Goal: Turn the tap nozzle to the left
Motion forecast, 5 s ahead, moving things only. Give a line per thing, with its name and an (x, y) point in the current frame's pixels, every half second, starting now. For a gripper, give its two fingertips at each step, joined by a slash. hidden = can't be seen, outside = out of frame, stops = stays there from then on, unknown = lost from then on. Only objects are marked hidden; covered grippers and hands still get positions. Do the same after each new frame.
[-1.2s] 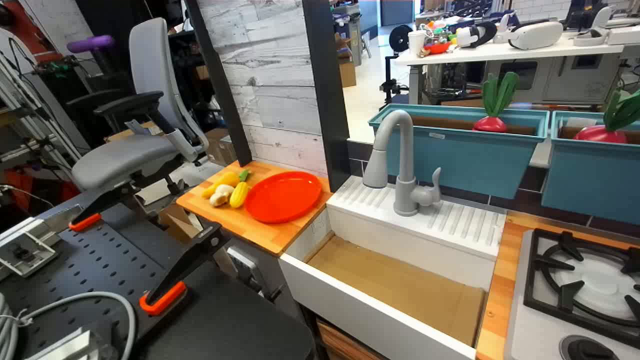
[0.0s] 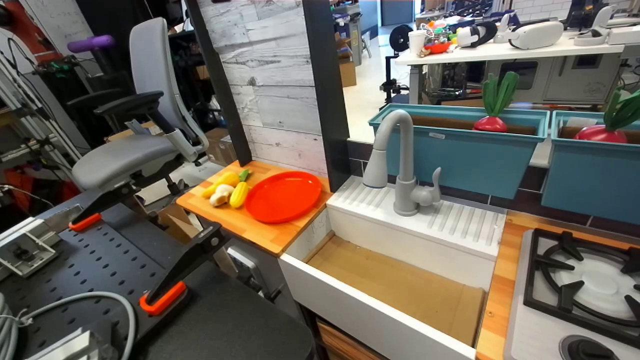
gray curved tap nozzle: (391, 149) (391, 149) (391, 149) (391, 149) (391, 149) (391, 149) (385, 147) (378, 142) (379, 138) stops
gripper: outside (305, 68)/(274, 55) (348, 120)/(316, 104) (394, 149)/(358, 129) (405, 157)/(370, 138) (392, 155)/(366, 141) (381, 156)/(372, 151) (365, 148)/(358, 142) (359, 140)/(356, 131) (357, 136)/(354, 124) (341, 117)/(336, 88)

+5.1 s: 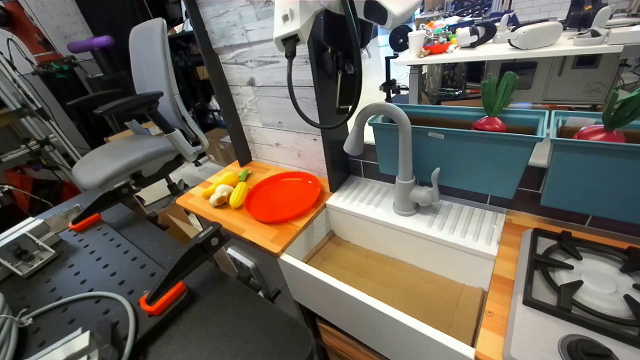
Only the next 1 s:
gripper: (342, 114)/(337, 82) (341, 110)/(336, 78) (326, 99)/(313, 65)

